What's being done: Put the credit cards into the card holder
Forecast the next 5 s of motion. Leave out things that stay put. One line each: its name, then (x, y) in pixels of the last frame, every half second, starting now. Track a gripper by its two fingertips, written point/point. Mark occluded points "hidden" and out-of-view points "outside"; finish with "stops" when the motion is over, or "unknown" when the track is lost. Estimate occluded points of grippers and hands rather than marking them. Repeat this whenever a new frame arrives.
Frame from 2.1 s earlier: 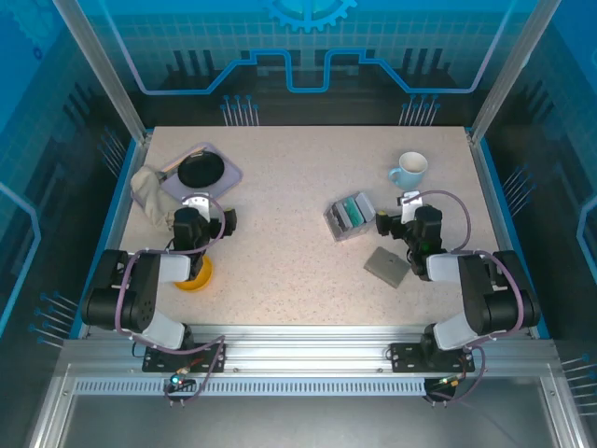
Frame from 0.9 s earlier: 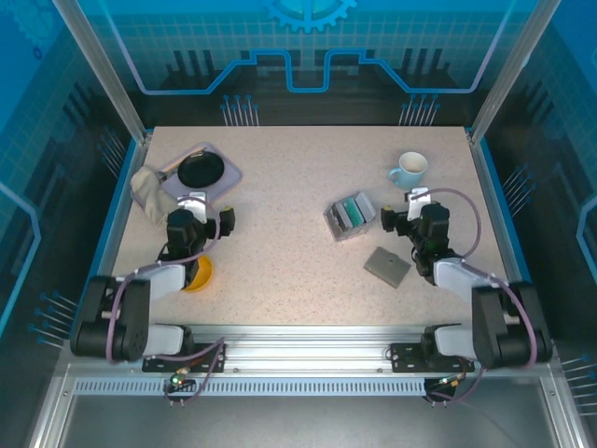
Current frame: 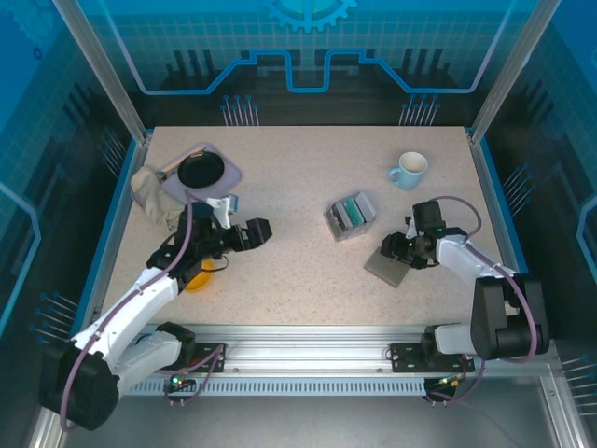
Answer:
grey card holder wallet: (387, 267) (375, 286) (357, 290) (339, 286) (323, 283) (323, 282) (323, 281) (324, 280) stops
robot's left gripper: (248, 231)/(270, 226) (266, 256)/(288, 251) (298, 275)/(318, 271) (294, 267)/(315, 263) (295, 271)/(313, 265) (302, 277)/(317, 270) (303, 283)/(318, 275) (315, 277)/(320, 274) (316, 274)/(318, 272) stops
robot's right gripper: (385, 251)/(401, 258) (371, 276)/(386, 284) (359, 281)/(371, 286) (345, 295)/(355, 299) (331, 274)/(341, 277) (340, 275)/(346, 276) (338, 281)/(343, 281) (340, 283)/(346, 284) (330, 275)/(341, 275) (323, 279)/(342, 279) (352, 271)/(363, 270)

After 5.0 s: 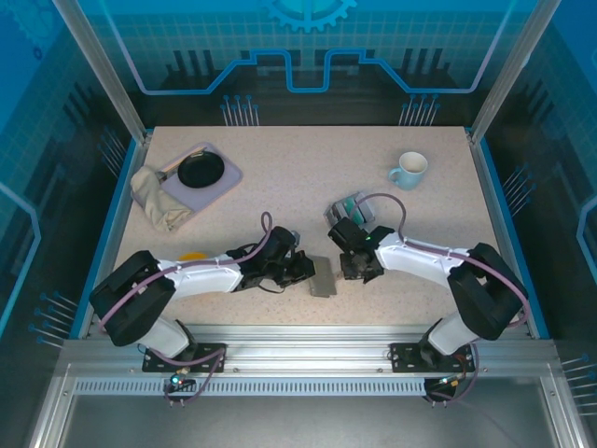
robot's left gripper: (313, 272)/(314, 272) (312, 274)/(313, 274) (307, 275)/(311, 274) (288, 260)/(306, 253) (295, 234)/(312, 223) (293, 234)/(309, 223) (291, 230)/(308, 217) (282, 235)/(300, 221) stops
robot's right gripper: (352, 271)/(363, 270) (331, 270)/(349, 269) (345, 276)/(356, 275) (361, 205)/(387, 209) (346, 201)/(371, 205) (342, 206)/(366, 208) (326, 209)/(340, 204) (327, 219)/(339, 213) stops

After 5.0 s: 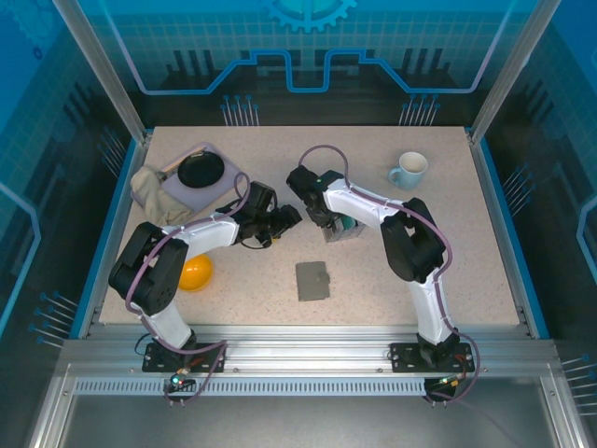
black VIP credit card: (328, 222) (329, 220) (325, 212) (325, 205) (335, 200) (326, 195) (328, 192) (323, 242) (328, 262) (333, 278) (334, 272)
robot's left gripper: (279, 235)/(297, 222) (279, 236)/(297, 222) (279, 236)/(297, 222) (283, 232)/(300, 218) (310, 206)/(319, 194) (320, 193)/(320, 193) (322, 192)/(322, 192) (285, 228)/(297, 217) (277, 265)/(293, 257) (285, 280)/(301, 273) (299, 278)/(315, 272)
robot's right gripper: (329, 217)/(340, 211) (333, 214)/(341, 209) (336, 211)/(338, 210) (335, 206)/(335, 206) (338, 197)/(338, 197) (336, 191)/(337, 191) (334, 192)/(335, 193) (328, 238)/(328, 238) (334, 279)/(334, 279) (334, 276)/(335, 276) (335, 270)/(335, 270)

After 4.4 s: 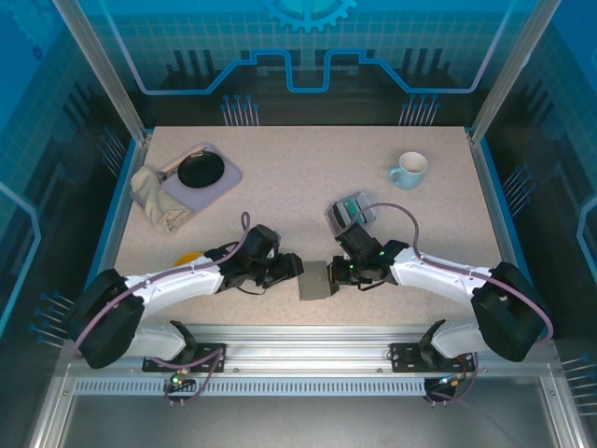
grey card holder wallet: (314, 280) (317, 277) (319, 274) (321, 272) (323, 271) (325, 270) (326, 270) (326, 270) (325, 270) (323, 270) (320, 272)
black VIP credit card: (333, 279) (334, 273) (335, 268) (336, 262) (336, 261) (336, 260) (335, 259) (333, 259) (331, 258) (333, 258) (337, 259)
robot's left gripper: (284, 277)/(301, 270) (296, 279)/(313, 273) (307, 272)/(324, 266) (308, 271)/(327, 264) (312, 268)/(328, 261) (313, 269)/(331, 260) (306, 264)/(326, 256) (308, 266)/(327, 258) (314, 264)/(324, 260) (318, 259)/(318, 259) (304, 260)/(304, 260)
robot's right gripper: (336, 276)/(336, 276) (333, 271)/(333, 271) (342, 263)/(342, 263) (340, 260)/(340, 260) (340, 258)/(340, 258) (340, 260)/(340, 260) (337, 259)/(337, 259) (336, 256)/(336, 256) (333, 255)/(334, 255) (340, 260)/(340, 260) (348, 266)/(348, 266)

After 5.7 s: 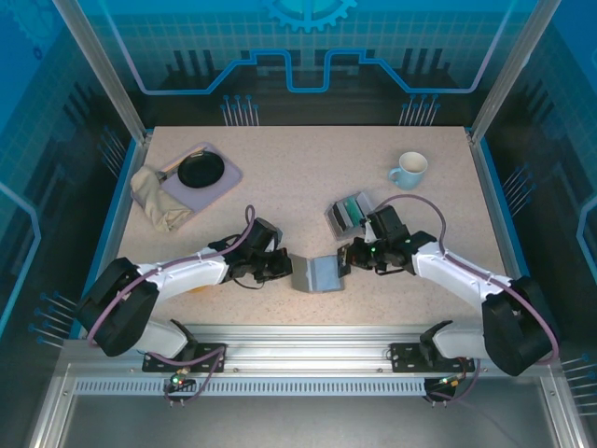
black VIP credit card: (343, 260) (341, 266) (336, 264) (321, 264) (320, 268) (325, 266) (322, 269) stops
robot's right gripper: (348, 259)/(348, 259) (344, 263)/(344, 264) (339, 262)/(339, 262) (322, 262)/(322, 262) (322, 266)/(322, 266) (330, 265)/(330, 265) (326, 267)/(326, 267) (326, 269)/(326, 269) (330, 266)/(330, 266) (327, 268)/(327, 268) (328, 271)/(328, 271)

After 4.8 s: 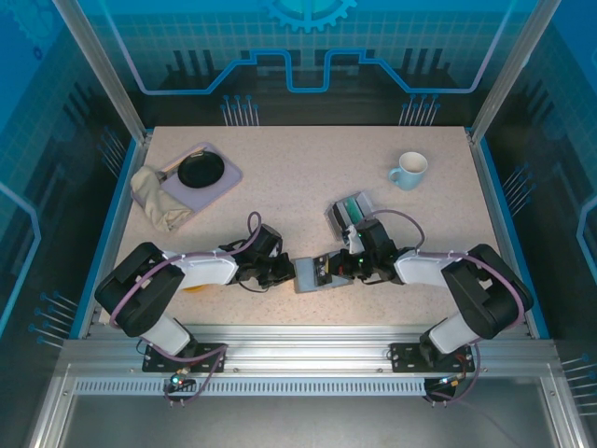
clear box of cards: (350, 217) (350, 217) (350, 217) (350, 217) (350, 217) (350, 217) (350, 217) (350, 217) (339, 221) (333, 224) (333, 224)
black VIP credit card: (323, 270) (319, 272) (315, 275) (311, 275) (308, 274) (309, 274) (321, 273) stops
robot's left gripper: (292, 277)/(293, 276) (292, 276)/(293, 276) (292, 276)/(293, 276) (292, 276)/(293, 276) (292, 276)/(293, 276) (292, 276)/(293, 276) (290, 276)/(292, 275) (298, 240)/(307, 237) (295, 233)/(308, 226) (307, 229)/(318, 222) (310, 231)/(318, 226)
robot's right gripper: (327, 269)/(327, 269) (325, 271)/(325, 271) (318, 273)/(320, 274) (324, 277)/(326, 278) (317, 277)/(318, 277) (329, 276)/(333, 276) (338, 265)/(347, 264) (361, 196)/(384, 199) (343, 201)/(360, 206) (343, 203)/(359, 205) (333, 212)/(342, 209)

